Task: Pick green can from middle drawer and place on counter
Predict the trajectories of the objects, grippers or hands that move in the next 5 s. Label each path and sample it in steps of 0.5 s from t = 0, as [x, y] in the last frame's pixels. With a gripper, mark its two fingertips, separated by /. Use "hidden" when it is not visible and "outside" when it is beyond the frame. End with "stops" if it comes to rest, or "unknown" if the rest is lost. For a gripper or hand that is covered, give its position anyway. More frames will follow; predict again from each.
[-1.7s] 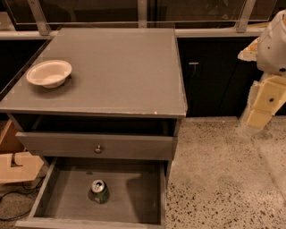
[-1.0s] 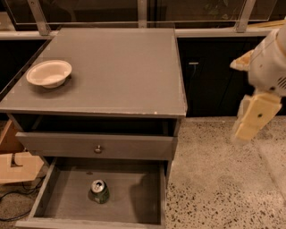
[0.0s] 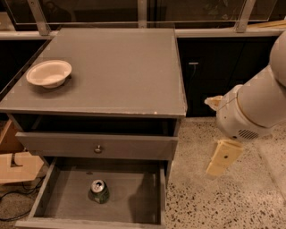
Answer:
robot gripper: [210, 176]/[205, 102] [197, 192]/[192, 118] [186, 201]/[183, 129] [177, 207]/[177, 138] [167, 213]/[170, 146] [159, 223]/[161, 160] [155, 227]/[157, 165] [152, 227]/[156, 167] [146, 225]/[153, 169] [140, 227]/[148, 172] [137, 226]/[147, 174]

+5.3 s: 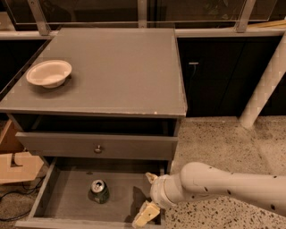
robot gripper: [135, 225]/[146, 174] [131, 224]/[143, 174] [127, 223]/[139, 174] [118, 224]/[130, 175] [114, 223]/[126, 175] [112, 222]/[124, 175] [108, 221]/[120, 175] [100, 217]/[111, 172] [95, 216]/[106, 172] [92, 215]/[102, 175] [91, 209]/[99, 179]

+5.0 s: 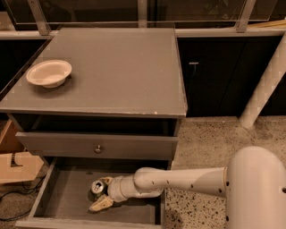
green soda can: [100, 192] [98, 193] [98, 192] [97, 191] [97, 191] [96, 187] [95, 182] [97, 178] [102, 171] [104, 167] [103, 168]
robot gripper: [91, 209]/[99, 179] [91, 204]/[97, 182] [91, 201]/[97, 182] [91, 200]/[97, 181] [90, 199]/[97, 181] [89, 195]/[96, 176] [86, 190]/[94, 170] [89, 186]/[96, 166] [93, 179]/[101, 159] [96, 175]/[104, 154] [95, 178]/[103, 155]

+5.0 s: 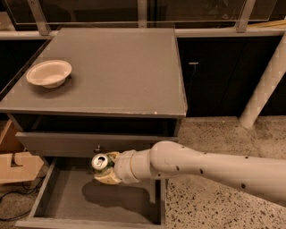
green soda can: [103, 168] [106, 166] [111, 159] [117, 158] [119, 158] [119, 151] [120, 141] [129, 129] [138, 113] [144, 102] [144, 85]
robot gripper: [95, 178]/[103, 155] [97, 174]/[105, 153] [102, 167]/[111, 146] [107, 166]/[117, 145] [107, 166]/[119, 144] [108, 159]/[120, 137] [109, 150]/[121, 127] [118, 136]/[131, 114] [126, 120]/[140, 99] [132, 108]/[146, 87] [132, 89]/[146, 70]

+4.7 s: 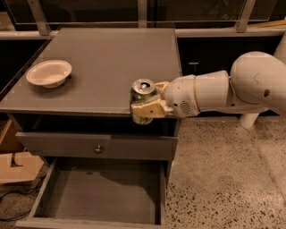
green soda can: [143, 102] [144, 76] [142, 65] [136, 59] [122, 49] [122, 51] [119, 55] [119, 60] [118, 72] [118, 73] [117, 76]
robot gripper: [131, 107]/[146, 87] [132, 80]/[146, 62] [131, 68]/[145, 51] [125, 62]/[139, 45] [111, 52]/[126, 35] [110, 54]/[125, 38] [108, 59]/[122, 42] [107, 63]/[121, 47] [107, 76]/[120, 60] [107, 77]/[120, 61] [106, 79]/[119, 64]

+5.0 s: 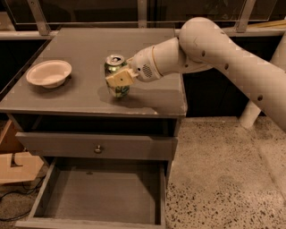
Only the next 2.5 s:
green soda can: [117, 76] [116, 80] [115, 82] [115, 82] [114, 84] [112, 86]
robot gripper: [106, 79]/[119, 64] [105, 84]/[118, 68] [104, 85]/[117, 70] [104, 85]/[117, 70] [102, 89]/[117, 71] [100, 93]/[116, 72]

